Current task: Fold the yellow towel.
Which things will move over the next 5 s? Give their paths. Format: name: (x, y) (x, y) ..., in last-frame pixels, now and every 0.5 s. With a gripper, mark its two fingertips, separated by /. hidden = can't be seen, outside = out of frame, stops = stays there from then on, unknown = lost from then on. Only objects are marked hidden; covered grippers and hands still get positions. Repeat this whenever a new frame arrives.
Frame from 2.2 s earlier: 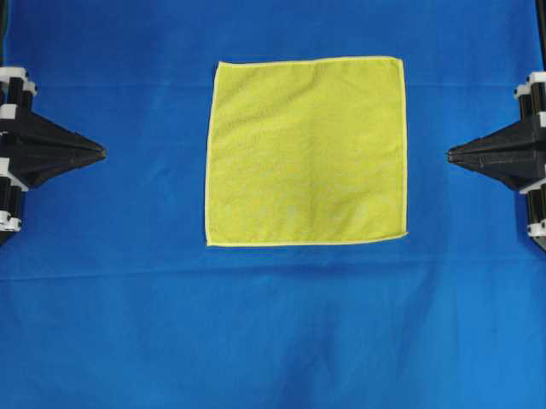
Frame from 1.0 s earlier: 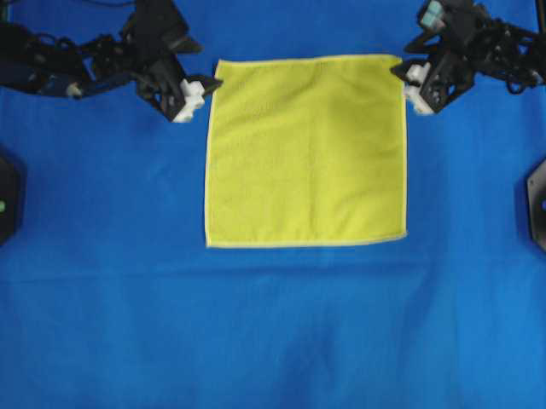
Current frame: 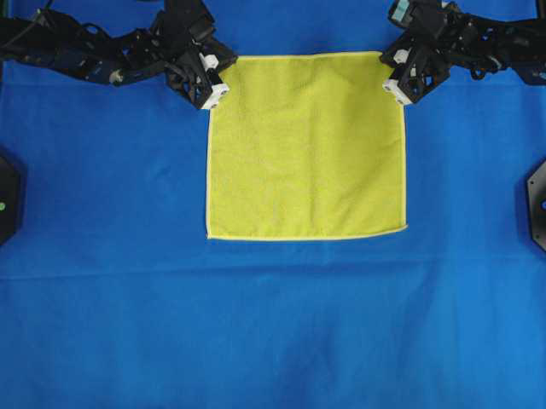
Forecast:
yellow towel: (307, 147) (308, 144) (308, 156) (306, 179) (306, 190) (306, 192) (306, 192) (306, 192) (307, 191) (308, 181) (310, 159)
robot's left gripper: (228, 58)/(232, 63) (231, 41)/(234, 47) (235, 59)/(238, 65) (235, 177)/(236, 185) (232, 228)/(232, 235) (235, 212)/(231, 253) (239, 150)/(243, 193) (226, 121)/(236, 159) (217, 131)/(225, 164) (218, 152)/(219, 159) (222, 134)/(223, 142)
robot's right gripper: (384, 61)/(393, 49) (392, 49)/(401, 37) (389, 71)/(398, 57) (393, 174)/(398, 160) (389, 220)/(393, 205) (383, 234)/(392, 195) (384, 185)/(399, 142) (386, 163)/(405, 124) (387, 168)/(406, 129) (394, 156)/(401, 143) (404, 128)/(412, 113)

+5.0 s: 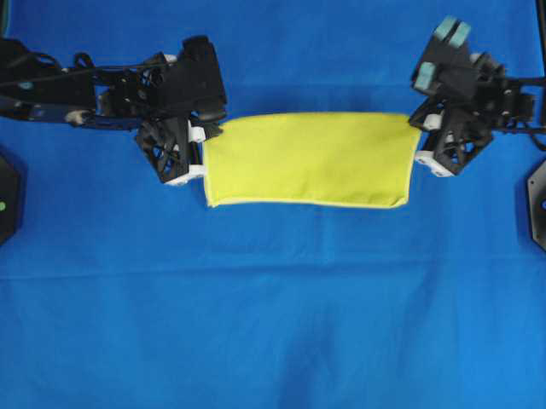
yellow towel: (310, 159) (317, 149) (323, 138) (330, 128) (394, 133) (372, 144) (347, 148) (328, 150) (309, 156) (296, 163) (288, 166)
robot's left gripper: (222, 134)/(223, 142) (232, 140)/(233, 149) (287, 224)/(286, 233) (352, 247)/(350, 257) (419, 260)/(417, 270) (381, 259)/(380, 268) (297, 257)/(296, 265) (296, 259)/(295, 267) (295, 243)/(288, 293) (246, 219)/(240, 270) (197, 189)/(189, 243)
robot's right gripper: (404, 129)/(412, 114) (414, 109)/(423, 94) (373, 33)/(383, 17) outside (387, 6)/outside (375, 22)/(385, 7) (307, 31)/(315, 17) (299, 39)/(307, 24) (293, 55)/(312, 10) (319, 50)/(340, 4) (387, 99)/(405, 47)

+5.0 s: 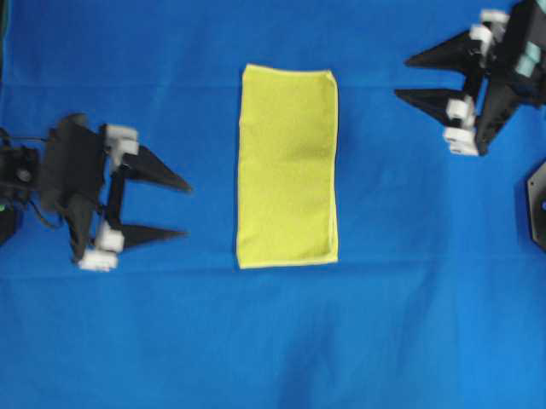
yellow towel: (288, 166) (288, 166) (288, 166) (288, 166) (288, 166) (288, 165) (289, 164) (292, 157) (295, 149) (293, 182) (293, 198)
robot's left gripper: (196, 188)/(188, 242) (166, 146)/(164, 198) (169, 139)/(169, 189) (226, 74)/(241, 115) (246, 54)/(266, 88) (249, 62)/(263, 84) (254, 70)/(258, 76) (262, 50)/(266, 57) (263, 63)/(266, 70) (253, 154)/(254, 162) (256, 225)/(256, 233)
robot's right gripper: (388, 100)/(406, 48) (405, 131)/(419, 83) (402, 128)/(416, 80) (349, 78)/(374, 38) (320, 84)/(342, 46) (319, 84)/(337, 54) (324, 77)/(332, 63) (331, 60)/(340, 45) (333, 63)/(342, 47) (338, 157)/(343, 140) (341, 221)/(343, 203)

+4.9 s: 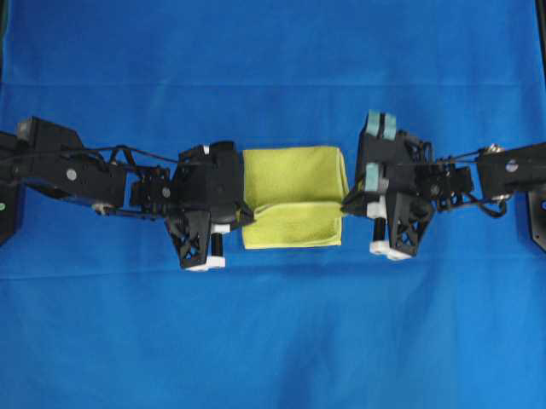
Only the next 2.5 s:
robot's left gripper: (257, 218)/(257, 226) (255, 229)/(255, 237) (259, 220)/(258, 249) (243, 230)/(239, 263) (183, 210)/(176, 246) (103, 170)/(97, 207)
robot's right gripper: (341, 212)/(344, 194) (335, 226)/(338, 208) (326, 246)/(331, 201) (342, 288)/(338, 237) (401, 235)/(396, 178) (448, 193)/(448, 141)

